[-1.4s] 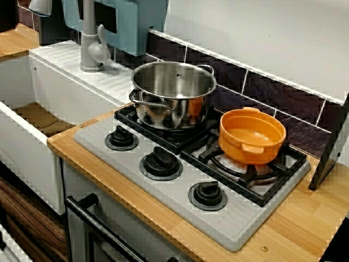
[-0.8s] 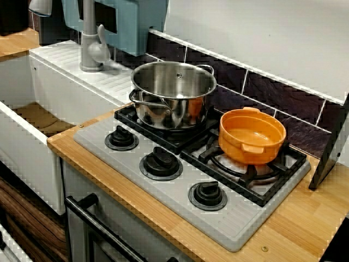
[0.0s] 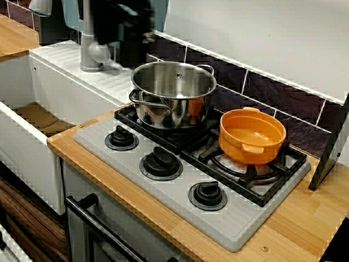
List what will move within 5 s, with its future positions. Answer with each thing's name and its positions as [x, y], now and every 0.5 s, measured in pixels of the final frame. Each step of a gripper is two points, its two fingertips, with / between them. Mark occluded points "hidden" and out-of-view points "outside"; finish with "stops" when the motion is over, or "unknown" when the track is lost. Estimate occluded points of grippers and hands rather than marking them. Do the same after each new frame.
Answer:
black robot gripper: [106, 43]/[131, 66] [131, 41]/[157, 62] [156, 39]/[183, 57] [180, 37]/[207, 55] [231, 50]/[257, 74] [264, 81]/[291, 101] [271, 102]/[297, 124] [271, 109]/[297, 132] [269, 115]/[294, 138] [267, 122]/[291, 144] [264, 132]/[288, 154]

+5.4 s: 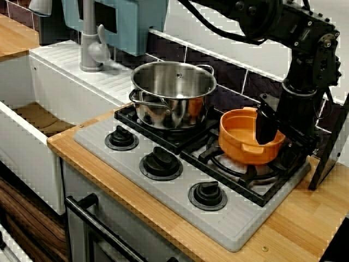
orange ceramic pot: [252, 136] [253, 135] [250, 129] [242, 110] [241, 98] [242, 80] [230, 55] [210, 41] [187, 26] [188, 25] [185, 17]
black robot gripper: [263, 143]/[285, 166] [269, 147]/[277, 157] [263, 141]/[270, 152] [257, 120]/[264, 130] [255, 108]/[263, 119] [256, 89]/[263, 100] [243, 64]/[250, 75] [224, 50]/[230, 61] [200, 37]/[206, 47] [201, 41]/[207, 51] [200, 31]/[206, 41]

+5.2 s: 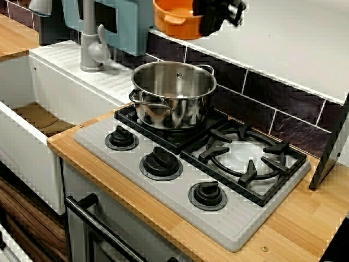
orange ceramic pot: [184, 13] [192, 16] [205, 26] [214, 35] [222, 35] [239, 55] [254, 76] [248, 87] [235, 100] [231, 124] [235, 135]
black robot gripper: [199, 25]/[206, 35] [210, 19]/[218, 29] [221, 20]/[231, 30] [229, 25]/[238, 34] [237, 23]/[246, 30] [254, 45]/[263, 54] [268, 77]/[277, 89] [259, 97]/[267, 111] [244, 114]/[251, 127] [239, 140]/[245, 152] [243, 151]/[249, 162]

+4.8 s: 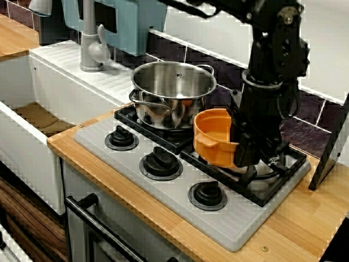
orange ceramic pot: [230, 138] [243, 130] [244, 134] [241, 142] [241, 144] stops
black robot gripper: [238, 154]/[243, 166] [252, 145]/[258, 156] [252, 151]/[258, 162] [249, 158]/[255, 169] [245, 151]/[258, 167] [239, 138]/[261, 159] [237, 105]/[262, 124] [224, 99]/[253, 117] [214, 106]/[243, 124] [207, 112]/[234, 130] [205, 119]/[229, 135]

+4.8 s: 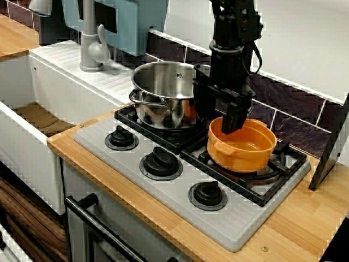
orange ceramic pot: [242, 144] [244, 148] [246, 152] [248, 154] [246, 154] [243, 154] [245, 146] [250, 126] [253, 103] [256, 81] [260, 68]
black robot gripper: [203, 116]/[229, 133] [208, 124]/[228, 137] [213, 131]/[227, 141] [217, 137]/[226, 144] [215, 134]/[223, 141] [214, 132]/[221, 138] [215, 123]/[221, 129] [218, 105]/[225, 111] [220, 83]/[228, 88] [222, 61]/[230, 67] [226, 48]/[234, 53]

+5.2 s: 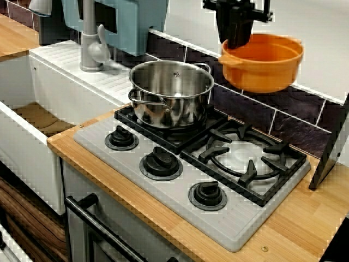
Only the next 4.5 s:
orange ceramic pot: [262, 63] [267, 63] [260, 68] [255, 90] [244, 104] [240, 119] [248, 139] [255, 142] [254, 135] [253, 130]
black robot gripper: [227, 44]/[235, 49] [234, 40]/[242, 45] [239, 43]/[244, 47] [247, 61]/[249, 67] [244, 77]/[244, 82] [243, 93]/[242, 99] [247, 112]/[248, 118] [242, 116]/[246, 122] [229, 112]/[234, 118] [218, 109]/[225, 115]

